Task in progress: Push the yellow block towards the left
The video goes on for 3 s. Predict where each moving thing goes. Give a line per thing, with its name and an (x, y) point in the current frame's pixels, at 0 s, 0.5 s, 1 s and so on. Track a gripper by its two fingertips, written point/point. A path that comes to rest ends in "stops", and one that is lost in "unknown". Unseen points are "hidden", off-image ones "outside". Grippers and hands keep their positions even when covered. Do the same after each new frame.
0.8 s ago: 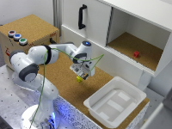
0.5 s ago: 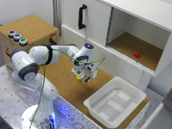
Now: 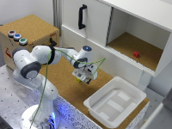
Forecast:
yellow block: (79, 79) hidden hidden hidden hidden (68, 71) (66, 71)
gripper: (89, 78)/(84, 75) (84, 78)/(83, 78) (81, 76)/(81, 76) (78, 74)/(78, 74) (73, 71)/(73, 71) (69, 67)/(69, 67) (73, 65)/(72, 65)

